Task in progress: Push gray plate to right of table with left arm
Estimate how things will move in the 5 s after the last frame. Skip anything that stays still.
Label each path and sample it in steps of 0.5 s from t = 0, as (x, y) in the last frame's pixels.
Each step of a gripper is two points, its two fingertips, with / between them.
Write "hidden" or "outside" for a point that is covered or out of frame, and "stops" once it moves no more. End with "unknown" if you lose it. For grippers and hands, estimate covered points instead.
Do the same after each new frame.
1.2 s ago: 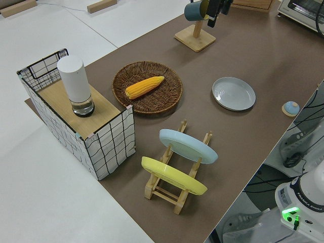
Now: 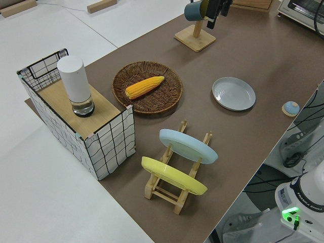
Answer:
gray plate: (234, 94) (234, 94) (234, 94) (234, 94) (234, 94) (234, 94) (234, 94) (236, 93) (241, 90) (250, 82) (259, 75)
black robot gripper: (210, 28)/(224, 15) (212, 50)/(224, 36) (215, 71)/(225, 56) (218, 90)/(228, 75) (223, 105)/(232, 91) (229, 113)/(236, 100) (229, 111)/(233, 103) (230, 110)/(233, 105) (235, 105)/(237, 102) (246, 97)/(248, 93) (255, 89)/(257, 85)

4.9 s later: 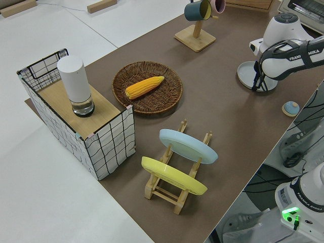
gray plate: (258, 76) (262, 70) (266, 64) (270, 59) (272, 58) stops
black robot gripper: (254, 91)/(256, 87) (259, 84)/(261, 81) (265, 78)/(267, 75) (269, 73)/(271, 69) (271, 72)/(275, 66) (273, 73)/(278, 64) (267, 71)/(274, 59) (251, 63)/(259, 50) (236, 56)/(245, 41) (223, 51)/(235, 36) (214, 48)/(227, 34)

